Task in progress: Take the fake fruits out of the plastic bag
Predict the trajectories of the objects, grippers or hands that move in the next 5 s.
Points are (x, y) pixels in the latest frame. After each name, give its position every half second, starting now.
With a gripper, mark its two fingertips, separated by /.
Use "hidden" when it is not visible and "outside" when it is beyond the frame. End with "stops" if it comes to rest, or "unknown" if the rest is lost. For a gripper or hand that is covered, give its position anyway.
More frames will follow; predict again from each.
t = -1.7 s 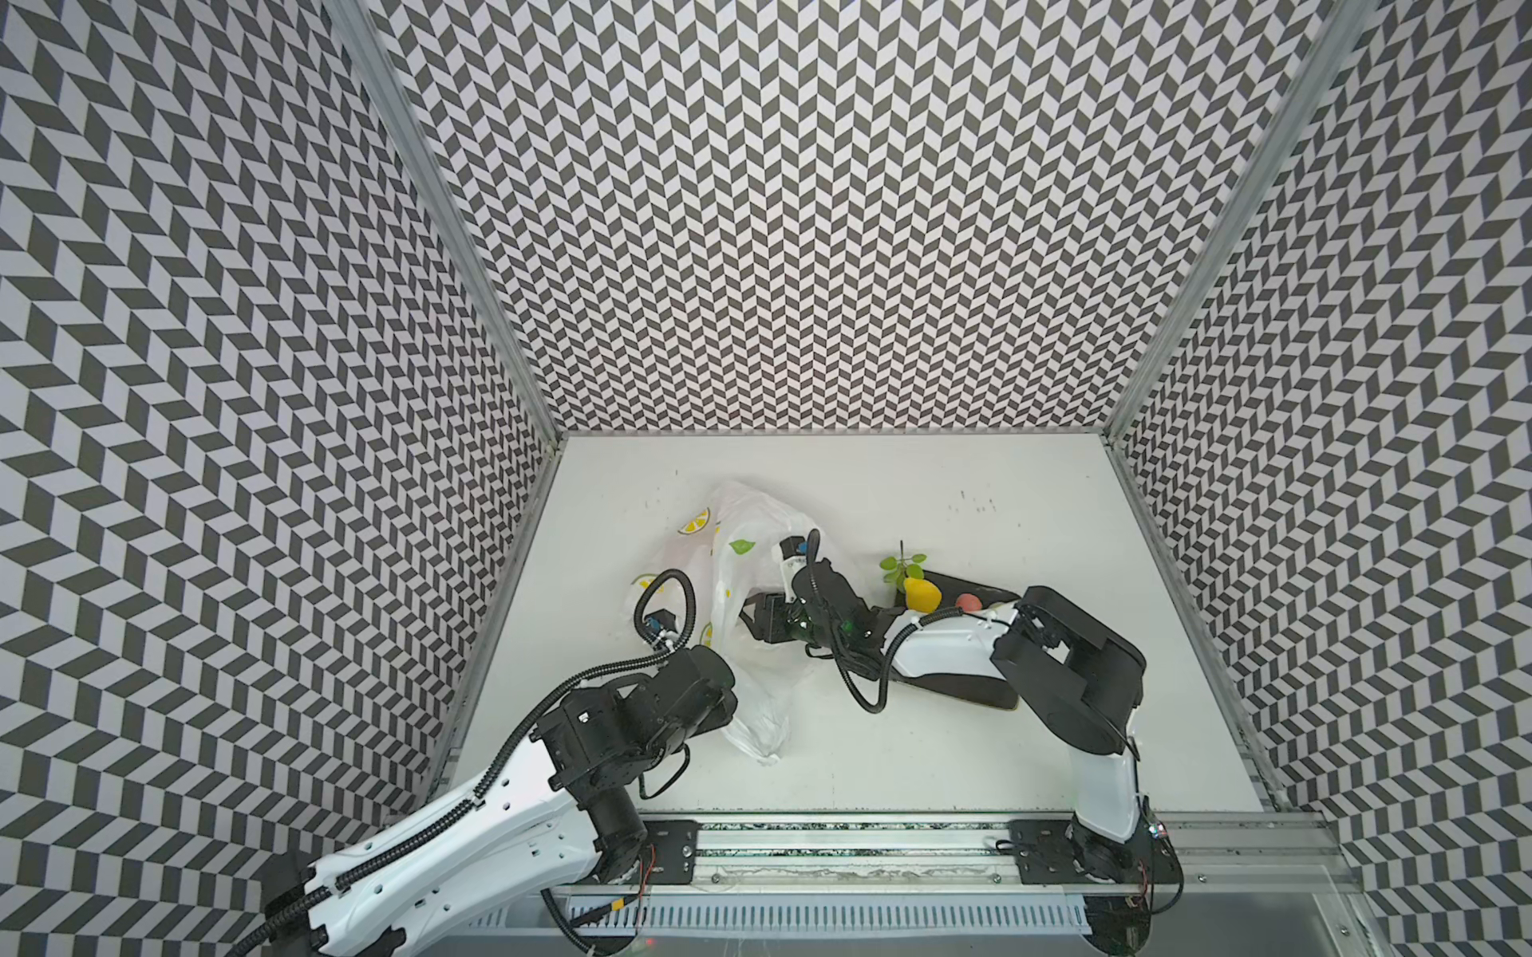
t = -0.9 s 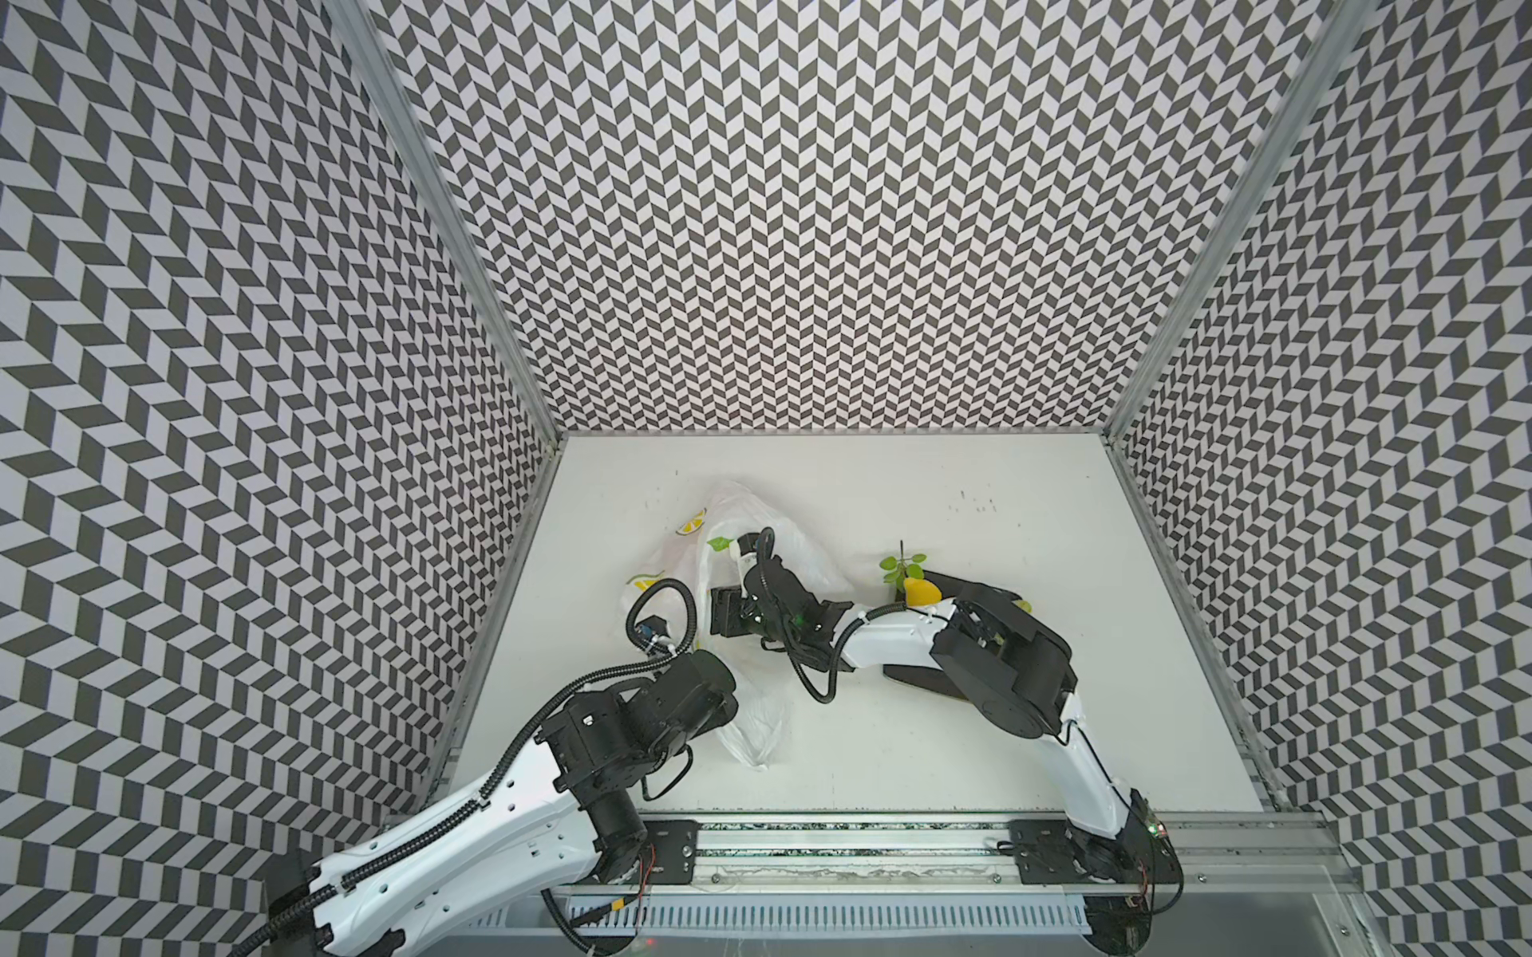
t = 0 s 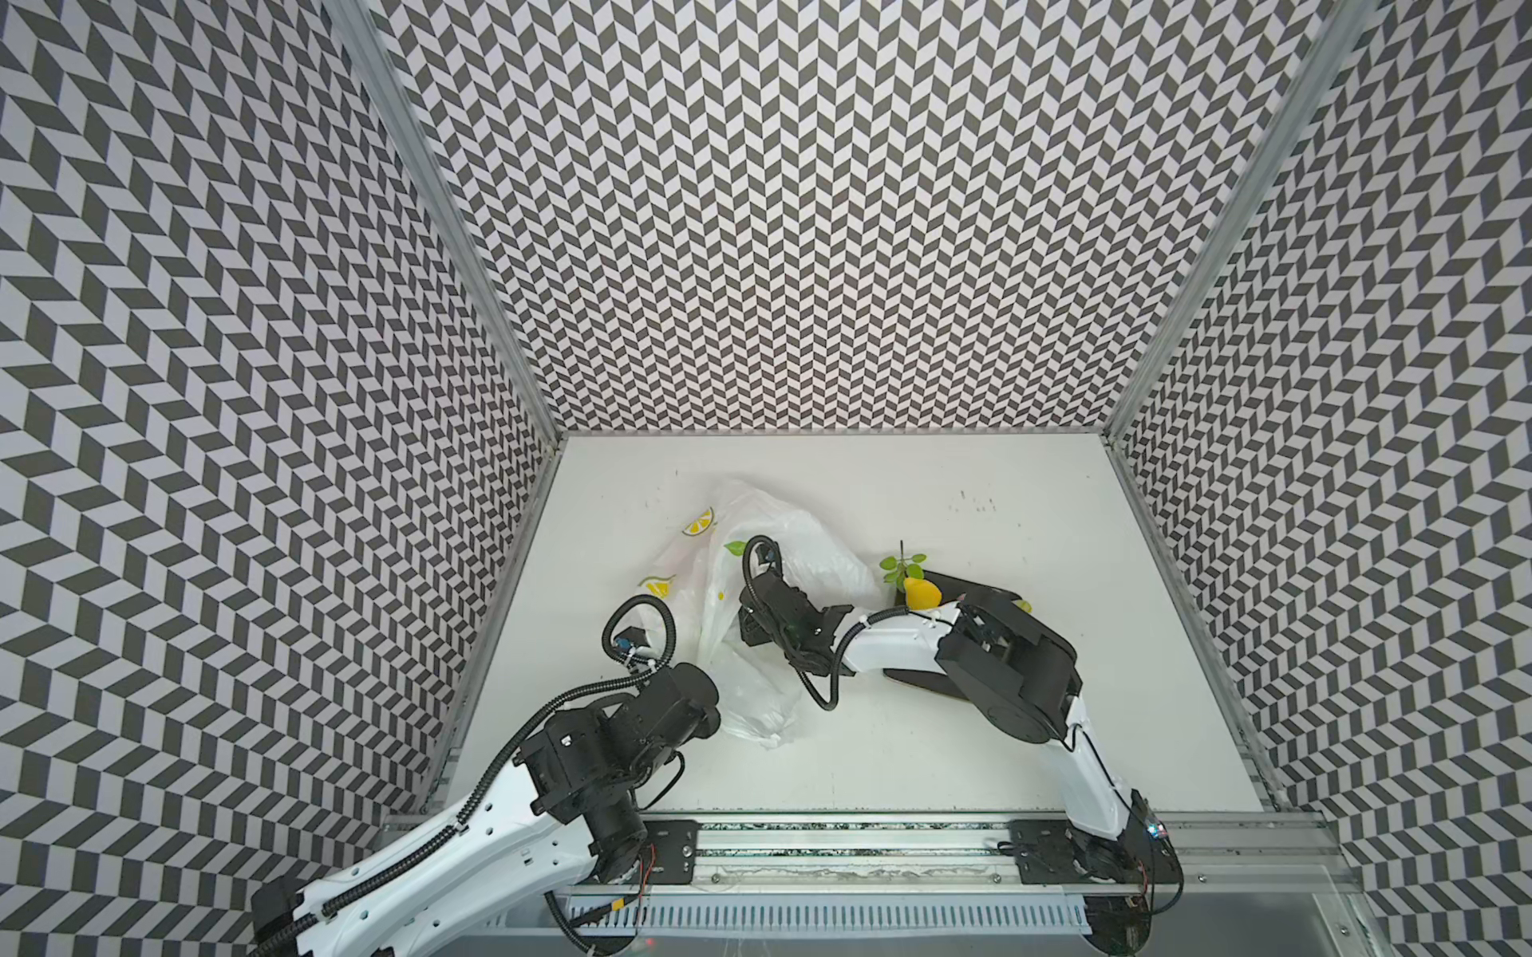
small pinkish-red fake fruit: hidden hidden hidden hidden hidden hidden (929, 658) hidden hidden hidden (989, 677)
robot's left gripper: (700, 691)/(701, 690) (702, 691)/(703, 690) (704, 689)/(705, 688) (703, 688)/(705, 687) (710, 675)/(711, 674) stops
robot's right gripper: (740, 602)/(773, 595) (725, 591)/(764, 583) (725, 592)/(757, 585) (728, 596)/(746, 592) (739, 608)/(757, 603) (784, 645)/(801, 637) (942, 640)/(962, 641) (981, 668)/(1001, 674) (983, 665)/(1005, 674) (981, 659)/(1017, 674) (953, 603)/(983, 610)

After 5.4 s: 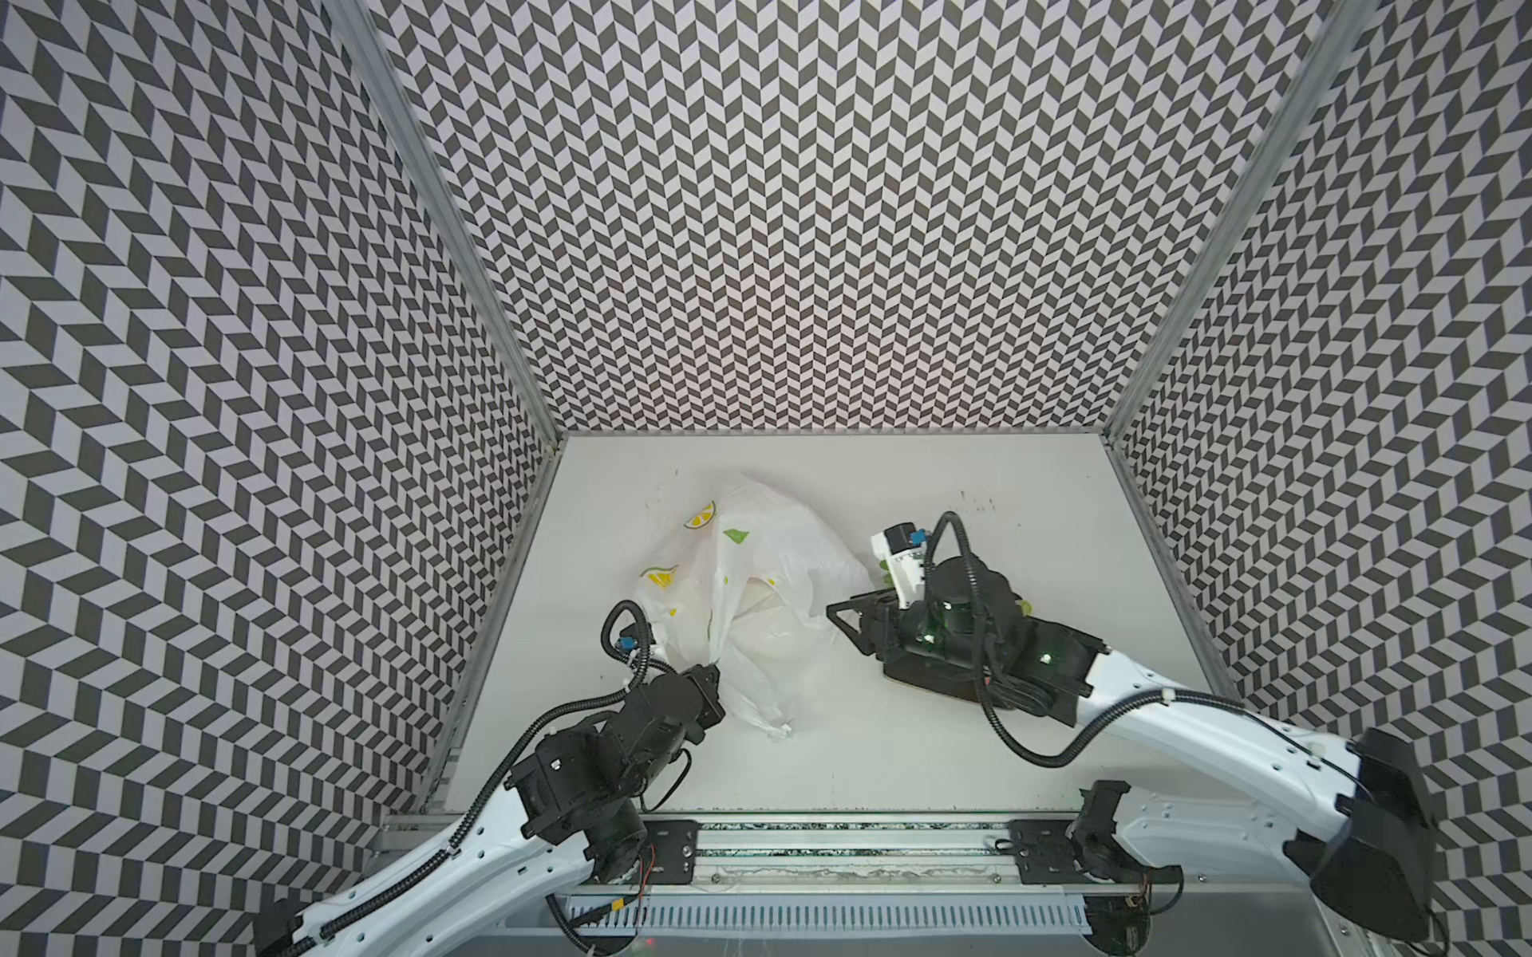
robot's left gripper: (715, 672)/(716, 671) (715, 671)/(718, 670) (652, 649)/(701, 618) (584, 612)/(630, 566) (647, 613)/(669, 590) (708, 555)/(710, 554) (678, 594)/(680, 593) (677, 577)/(743, 569) (714, 628)/(781, 639) (728, 627)/(765, 633) (743, 610)/(745, 610)
robot's right gripper: (830, 608)/(851, 601) (743, 627)/(761, 622) (724, 625)/(745, 620) (736, 628)/(759, 621) (737, 629)/(759, 622) (748, 626)/(771, 619) (769, 614)/(802, 607) (766, 614)/(800, 607) (772, 620)/(802, 615) (767, 610)/(795, 608) (765, 629)/(788, 627)

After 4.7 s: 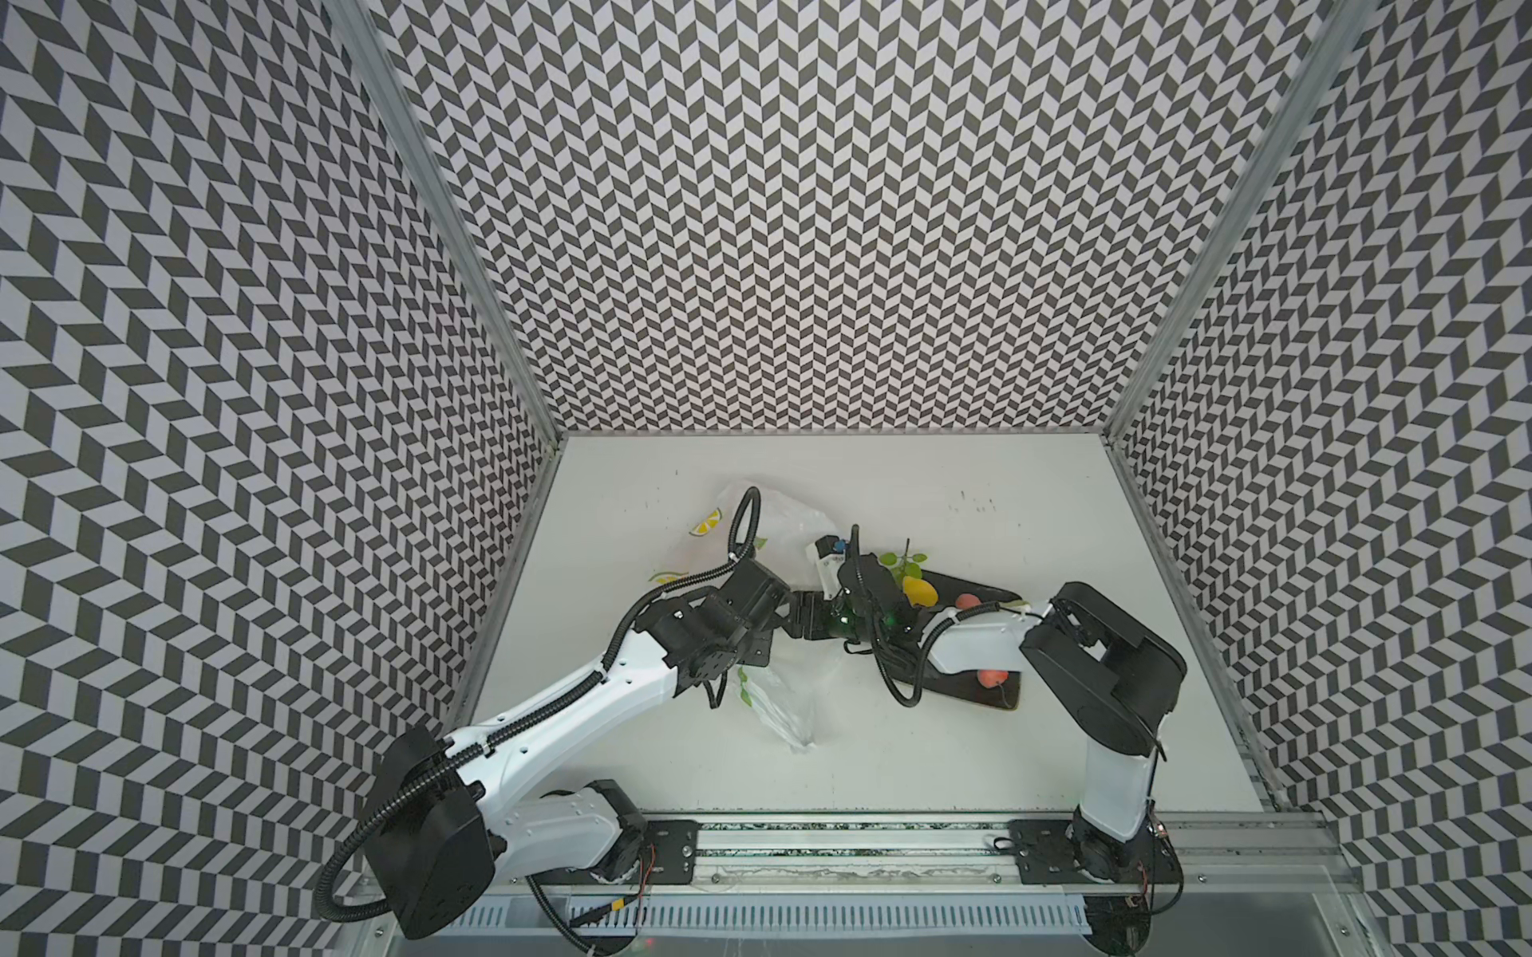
white plastic bag with lemon print: (759, 596) (760, 603) (758, 608) (747, 608) (733, 596) (728, 593) (740, 603) stops
orange-yellow fake pear: hidden hidden hidden hidden hidden hidden (735, 612) (778, 627) (852, 636) (912, 624) (920, 630)
robot's left gripper: (740, 627)/(748, 628) (734, 615)/(736, 615) (718, 642)/(720, 642) stops
robot's right gripper: (768, 608)/(794, 608) (739, 640)/(761, 634) (742, 668)/(764, 661) (711, 600)/(744, 597) (694, 590)/(736, 589) (698, 590)/(726, 589) (723, 610)/(751, 607) (767, 636)/(794, 631) (843, 646)/(868, 640) (941, 603)/(969, 608) (906, 640)/(931, 645)

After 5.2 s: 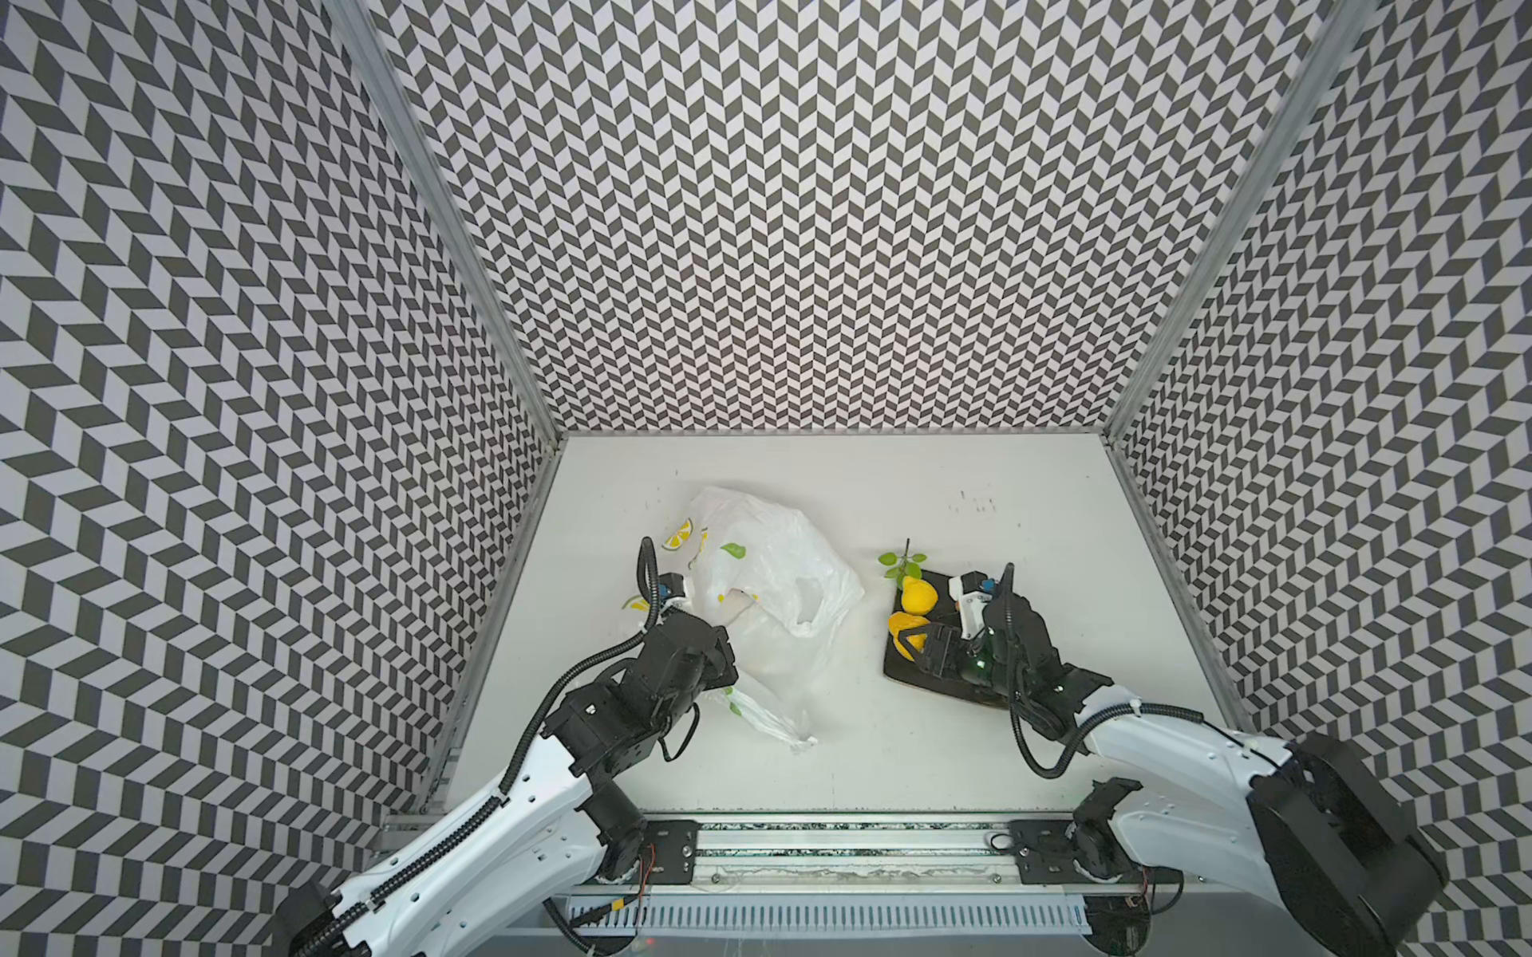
robot's left gripper: (721, 633)/(723, 633) (719, 631)/(720, 631) (720, 630)/(721, 630) (723, 627)/(724, 627) (725, 629)/(726, 628) (724, 627)/(725, 626) (737, 640)/(738, 640) (742, 639)/(743, 639) (744, 641)/(745, 641) (705, 598)/(756, 591) (605, 549)/(650, 517)
robot's right gripper: (901, 637)/(924, 642) (895, 641)/(928, 650) (917, 616)/(958, 624) (911, 620)/(937, 610) (783, 647)/(801, 635) (721, 616)/(744, 610) (747, 560)/(782, 558) (736, 548)/(766, 546) (730, 545)/(762, 546) (726, 561)/(760, 560) (733, 575)/(765, 574)

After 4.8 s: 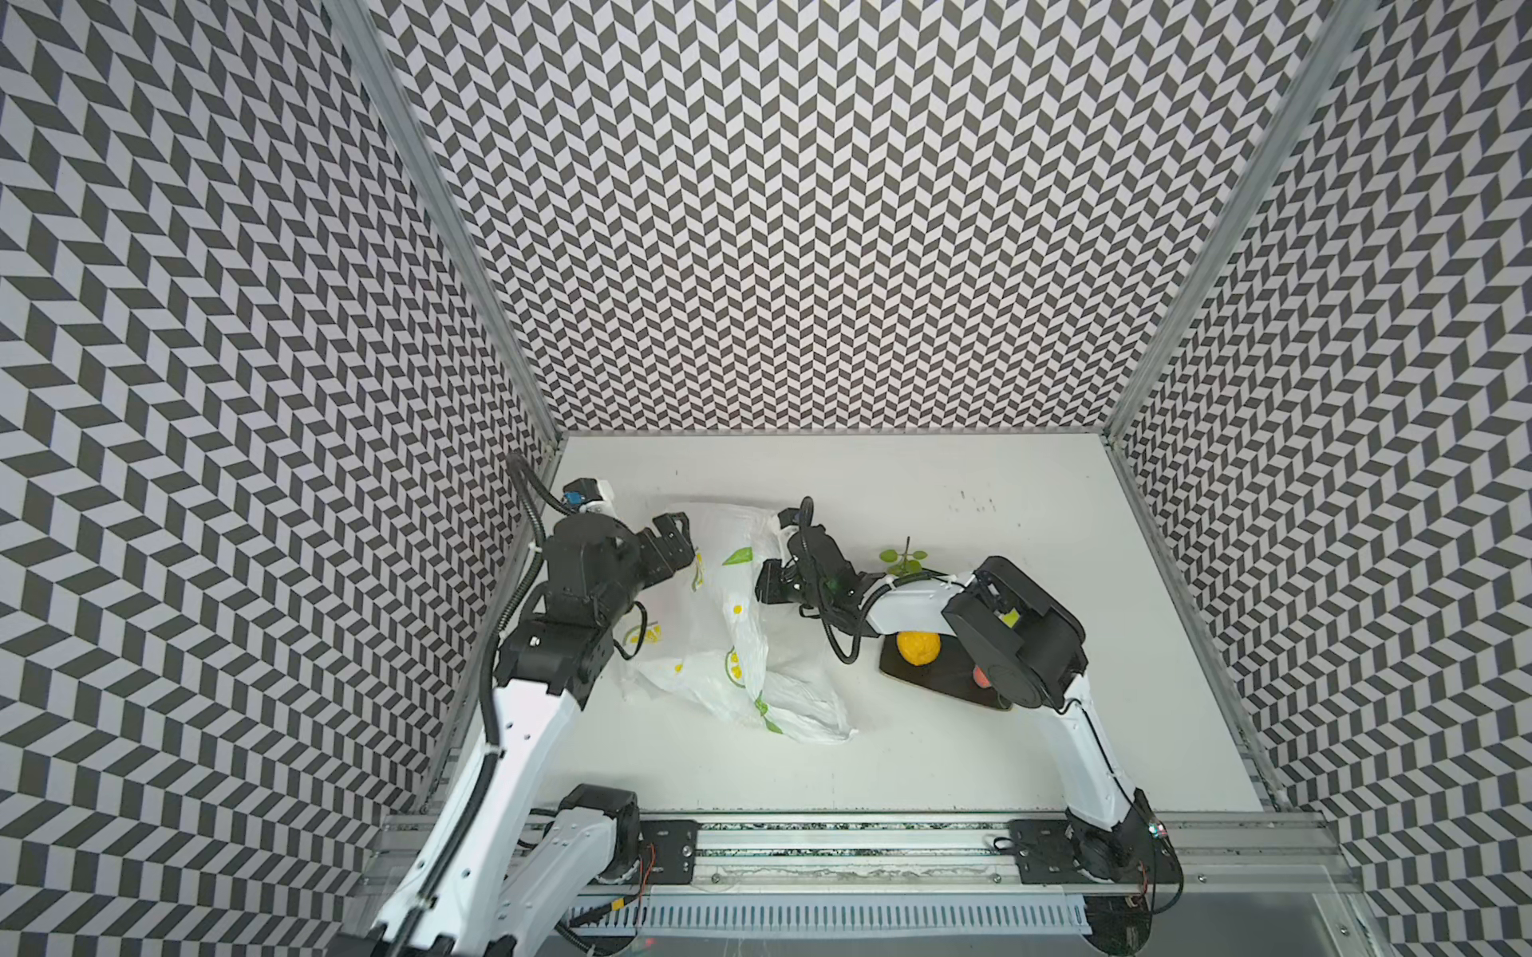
white plastic bag with lemon print: (723, 617) (720, 617) (725, 622) (743, 627) (764, 631) (770, 636) (769, 633) (767, 630) (764, 629) stops
robot's left gripper: (632, 542)/(685, 518) (619, 523)/(659, 495) (669, 523)/(677, 517) (685, 495)/(686, 494) (716, 502)/(717, 501) (741, 501)/(742, 501) (720, 516)/(721, 516) (714, 511)/(715, 511) stops
robot's right gripper: (733, 573)/(765, 573) (733, 575)/(764, 574) (736, 581)/(766, 580) (740, 580)/(770, 578) (765, 583)/(801, 580) (788, 596)/(830, 592) (790, 599)/(829, 594) (798, 622)/(833, 609) (793, 610)/(825, 596) (790, 622)/(818, 607) (796, 627)/(818, 615)

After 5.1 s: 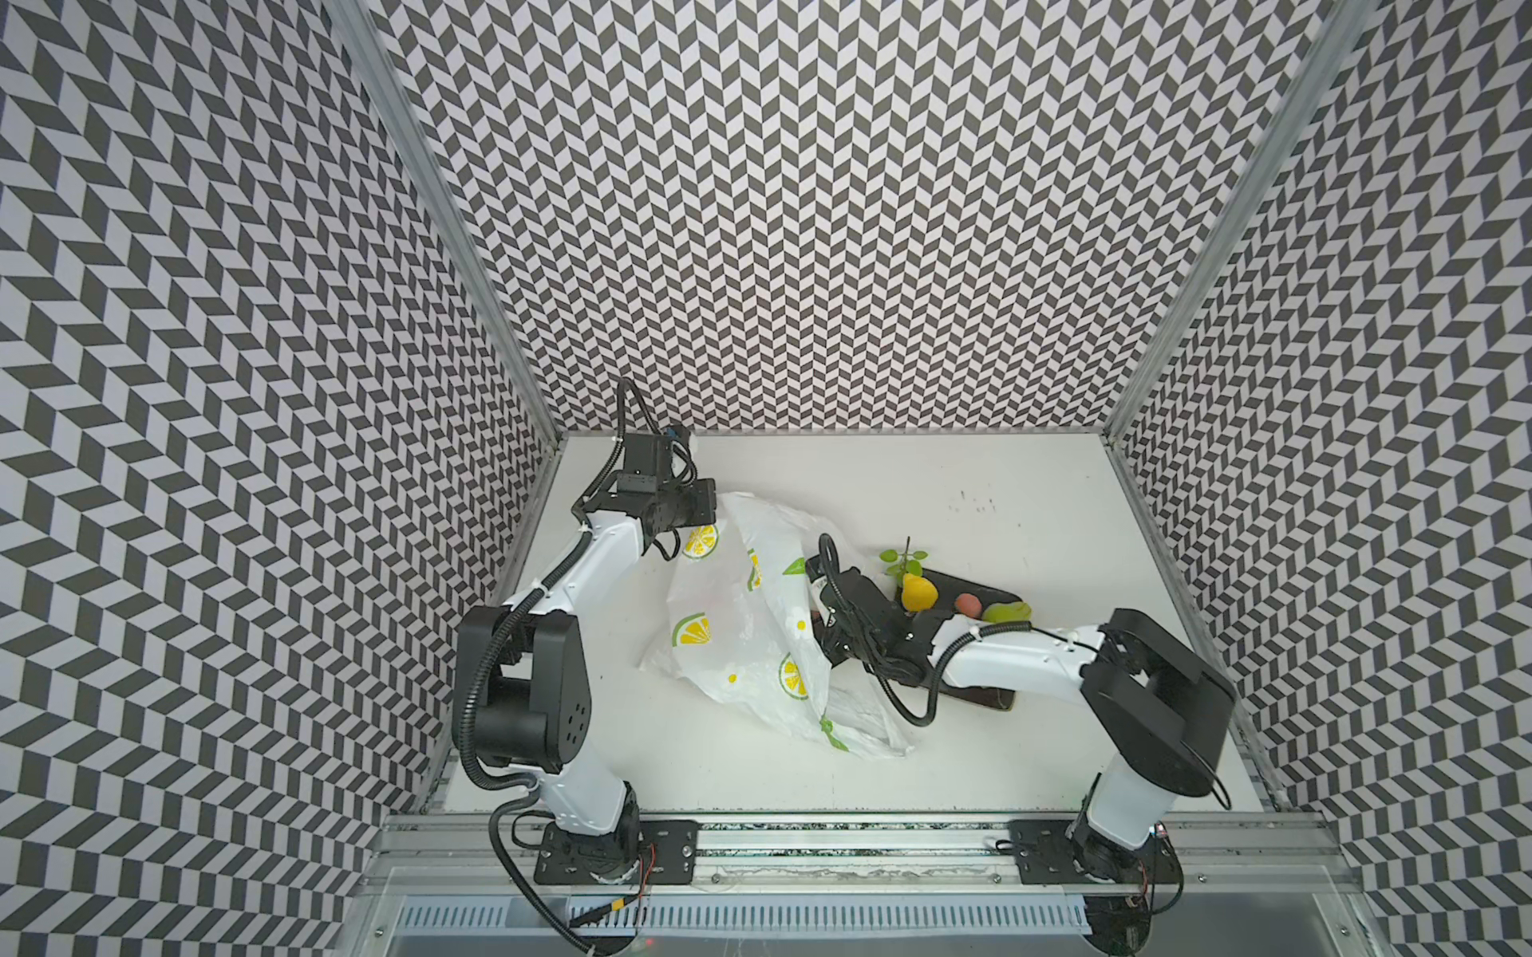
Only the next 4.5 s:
dark red fake fruit: hidden (869, 653) (947, 655) (957, 658) (948, 663) (948, 665) hidden hidden hidden hidden
robot's right gripper: (797, 633)/(819, 620) (842, 661)/(865, 648) (942, 657)/(969, 658) (948, 660)/(978, 666) (937, 663)/(969, 670) (931, 662)/(975, 671) (934, 626)/(962, 628) (820, 651)/(840, 644) (730, 693)/(751, 677) (756, 631)/(788, 617)

